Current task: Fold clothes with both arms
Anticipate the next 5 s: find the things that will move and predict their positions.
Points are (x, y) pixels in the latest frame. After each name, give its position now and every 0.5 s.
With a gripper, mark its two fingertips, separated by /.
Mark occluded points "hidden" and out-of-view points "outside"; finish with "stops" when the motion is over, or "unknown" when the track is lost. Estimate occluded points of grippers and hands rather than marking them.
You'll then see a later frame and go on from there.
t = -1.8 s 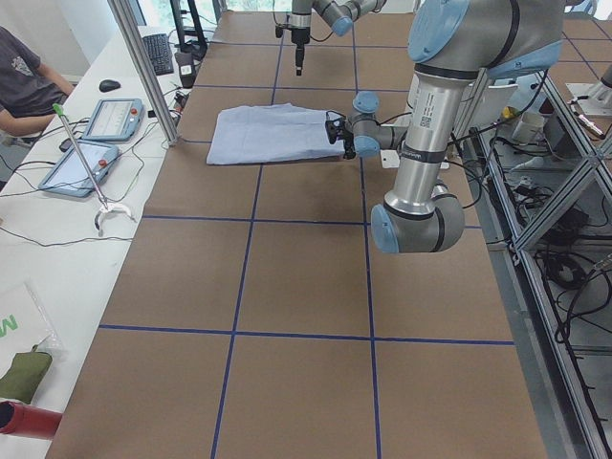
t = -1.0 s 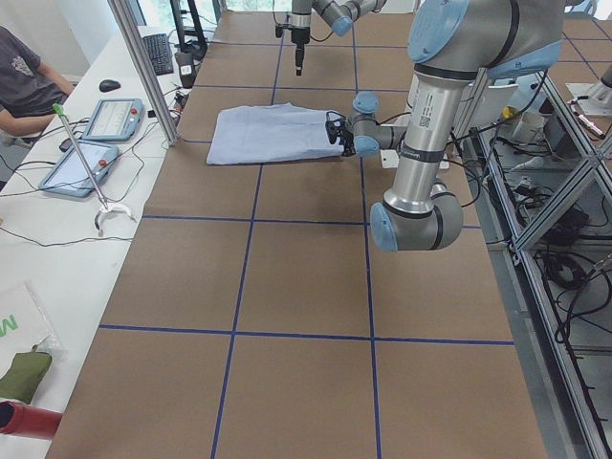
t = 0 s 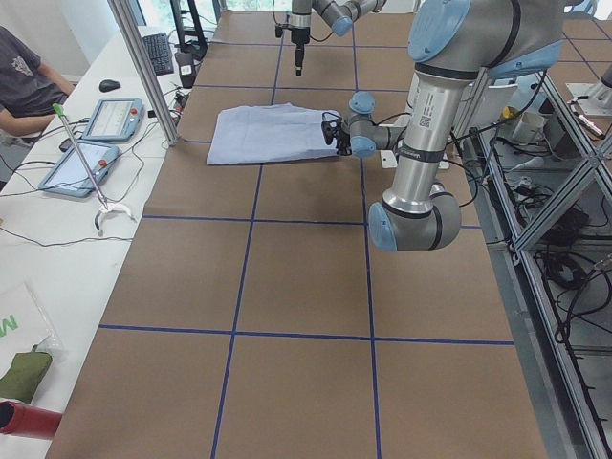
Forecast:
robot's right gripper: (299, 77)/(300, 70) (299, 78)/(301, 71) (308, 96)/(312, 88) (317, 110)/(323, 101) (320, 115)/(326, 104) (321, 119)/(328, 107) (323, 119)/(329, 107) (324, 119)/(330, 107) stops

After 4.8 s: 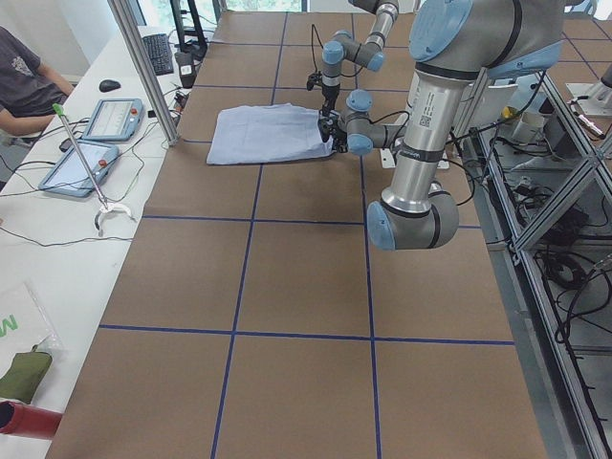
light blue shirt: (273, 135) (273, 135) (273, 135) (273, 135) (279, 134) (286, 133) (297, 132) (314, 131) (313, 133) (309, 135) (306, 136)
robot's left gripper: (334, 149)/(334, 149) (334, 150)/(334, 149) (334, 150)/(334, 150) (334, 150)/(334, 150) (333, 148)/(333, 148) (341, 134)/(341, 133) (353, 120)/(353, 120) (369, 114)/(369, 114) (369, 114)/(369, 114) (346, 114)/(346, 113) (318, 124)/(318, 123)
robot's right gripper: (327, 121)/(332, 111) (327, 121)/(332, 111) (328, 119)/(331, 113) (328, 117)/(329, 115) (327, 113)/(327, 112) (333, 109)/(333, 108) (349, 94)/(350, 94) (362, 81)/(363, 81) (350, 83)/(351, 83) (329, 87)/(329, 87) (308, 95)/(308, 94)

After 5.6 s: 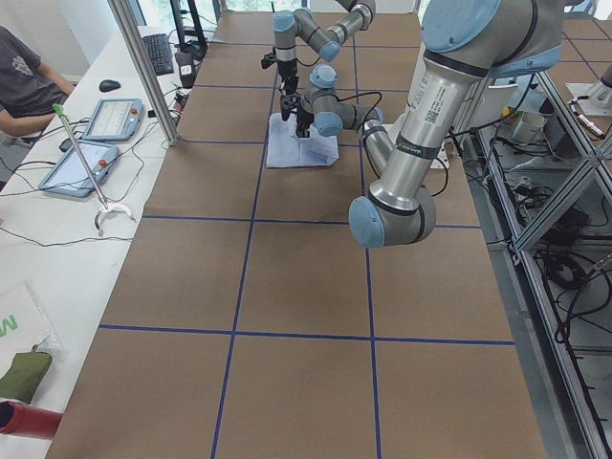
robot's left gripper: (298, 135)/(298, 135) (286, 142)/(286, 141) (277, 147)/(277, 147) (269, 150)/(269, 143) (257, 159)/(255, 139) (245, 172)/(246, 151) (243, 180)/(245, 158) (245, 184)/(247, 162) (247, 184)/(248, 162) (242, 184)/(245, 162) (235, 195)/(242, 171)
robot's right gripper: (291, 104)/(292, 104) (282, 111)/(282, 111) (278, 115)/(278, 115) (270, 111)/(276, 105) (270, 100)/(278, 93) (293, 118)/(298, 109) (292, 140)/(294, 128) (275, 143)/(276, 129) (254, 137)/(255, 123) (243, 118)/(245, 105) (246, 69)/(246, 57)

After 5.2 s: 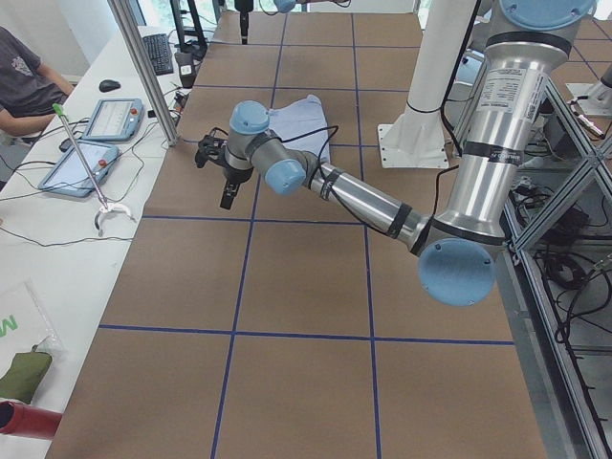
robot's left gripper: (227, 207)/(236, 182) (214, 246)/(228, 220) (220, 292)/(236, 263) (223, 303)/(238, 271) (234, 322)/(247, 289) (247, 342)/(257, 307) (259, 338)/(268, 305) (272, 333)/(280, 301) (273, 342)/(284, 308) stops
robot's right gripper: (246, 46)/(246, 36) (253, 13)/(251, 5) (274, 4)/outside (289, 4)/outside (300, 6)/outside (305, 8)/outside stops

